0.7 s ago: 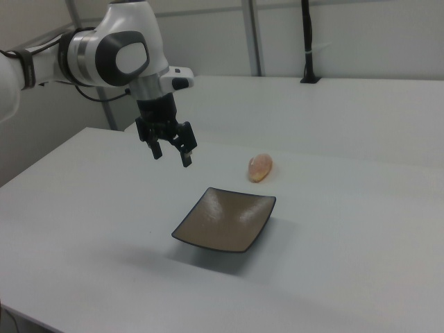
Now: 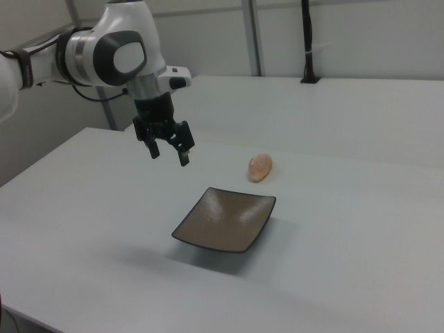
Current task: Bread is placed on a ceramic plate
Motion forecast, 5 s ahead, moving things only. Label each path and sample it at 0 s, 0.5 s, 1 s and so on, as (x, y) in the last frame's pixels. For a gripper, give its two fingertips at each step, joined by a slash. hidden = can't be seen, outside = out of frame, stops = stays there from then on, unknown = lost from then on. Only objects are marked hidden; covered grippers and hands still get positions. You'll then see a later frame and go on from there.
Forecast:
small bread roll: (260, 168) (260, 168) (260, 168) (260, 168) (260, 168) (260, 168) (261, 168) (262, 167) (260, 159) (253, 160) (236, 184)
gripper: (186, 164)/(159, 157) (188, 160)/(161, 154) (214, 151)/(188, 145) (240, 147)/(215, 143) (253, 146)/(228, 143) (266, 152)/(241, 149) (271, 165)/(247, 163) (265, 165)/(255, 165) (265, 151)/(257, 150) (256, 156)/(247, 156) (237, 177)/(227, 177)

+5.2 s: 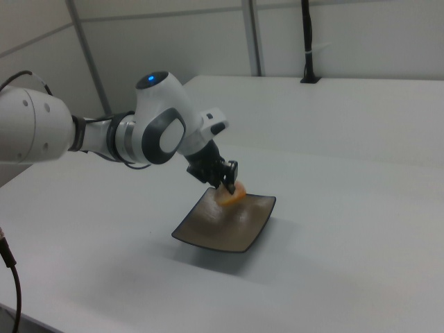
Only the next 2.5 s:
small bread roll: (230, 194) (228, 204) (226, 214) (224, 222) stops
gripper: (233, 190)/(223, 190) (233, 210)/(214, 209) (237, 205)/(208, 204) (221, 179)/(192, 176) (179, 158)/(154, 152) (171, 161)/(145, 153)

